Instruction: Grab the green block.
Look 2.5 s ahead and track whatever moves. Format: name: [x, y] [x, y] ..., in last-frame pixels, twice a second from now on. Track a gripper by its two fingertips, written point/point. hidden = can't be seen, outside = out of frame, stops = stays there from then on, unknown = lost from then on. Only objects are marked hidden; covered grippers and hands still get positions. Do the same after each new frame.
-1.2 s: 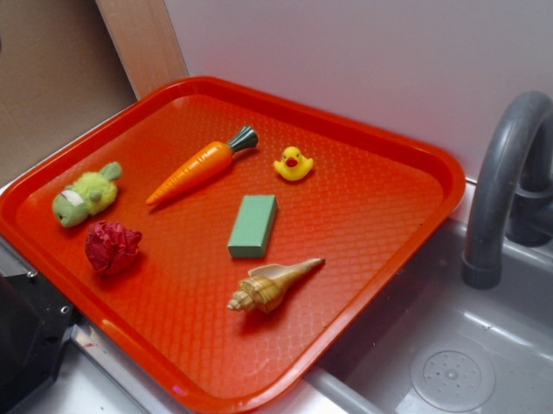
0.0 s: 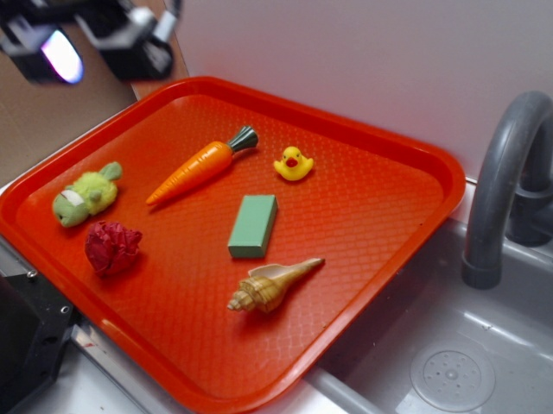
green block: [253, 226] [253, 226] [253, 226] [244, 220] [206, 173] [147, 88]
robot's right gripper: [77, 80]/[145, 78] [167, 174]/[236, 176] [220, 214]/[285, 214] [268, 229]/[319, 231] [215, 157]/[258, 176] [144, 64]/[184, 81]

